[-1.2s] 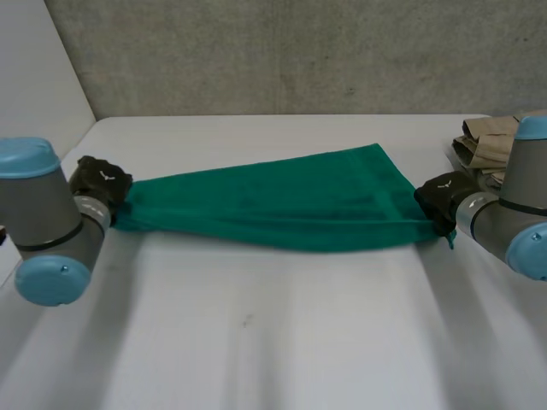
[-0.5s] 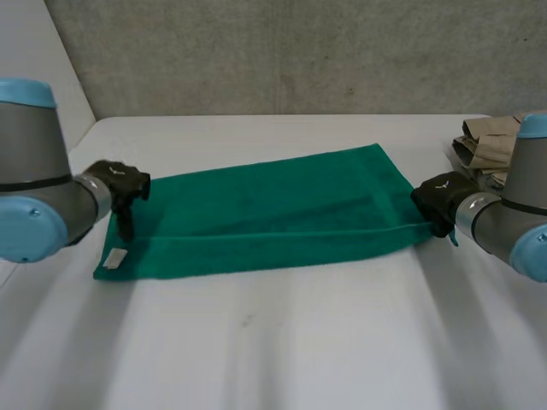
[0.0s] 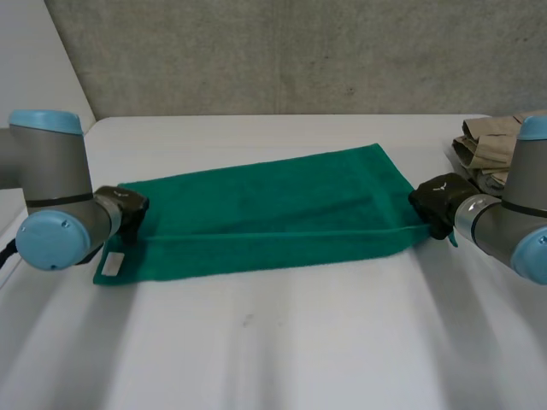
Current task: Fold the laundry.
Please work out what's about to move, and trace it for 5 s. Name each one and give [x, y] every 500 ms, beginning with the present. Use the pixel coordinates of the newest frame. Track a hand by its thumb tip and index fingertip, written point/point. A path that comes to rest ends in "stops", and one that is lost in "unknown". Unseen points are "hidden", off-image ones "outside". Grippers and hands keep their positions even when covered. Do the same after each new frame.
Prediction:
green towel: [270, 219] [284, 245] [284, 244] [282, 235] [279, 229] [279, 229] [282, 239] [283, 243] [274, 217] [268, 198] [268, 202]
left gloved robot hand: [130, 242]/[140, 224] [113, 291]/[134, 269] [119, 288]/[140, 259] [132, 271]/[148, 236] [139, 258]/[152, 218] [132, 258]/[146, 226] [119, 270]/[138, 249] [101, 281]/[123, 258] [114, 261]/[131, 240] [122, 243]/[135, 217] [122, 237]/[138, 198]
right gloved robot hand: [434, 234]/[422, 217] [476, 297]/[451, 282] [470, 284]/[448, 267] [453, 252]/[435, 233] [438, 227]/[425, 206] [437, 230]/[424, 210] [453, 258]/[435, 240] [463, 290]/[440, 272] [435, 260]/[420, 244] [414, 239]/[404, 224] [418, 246]/[407, 231]

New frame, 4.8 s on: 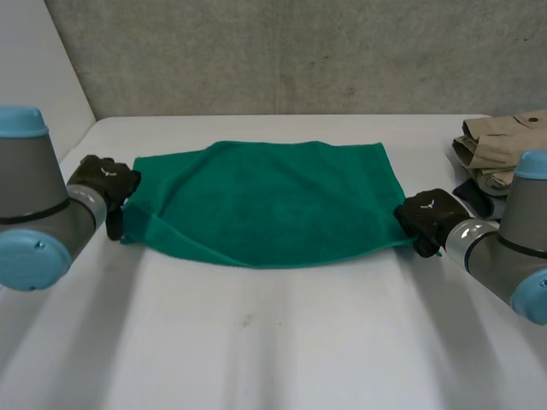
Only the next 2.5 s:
green towel: [268, 202] [268, 202] [268, 198] [275, 266] [282, 41] [292, 170]
left gloved robot hand: [115, 238]/[131, 195] [133, 235]/[148, 202] [127, 225]/[139, 208] [75, 304]/[104, 280] outside [132, 261]/[150, 238]
right gloved robot hand: [417, 246]/[406, 231] [420, 246]/[409, 231] [425, 243]/[414, 228] [480, 320]/[453, 305] outside [475, 265]/[460, 254]

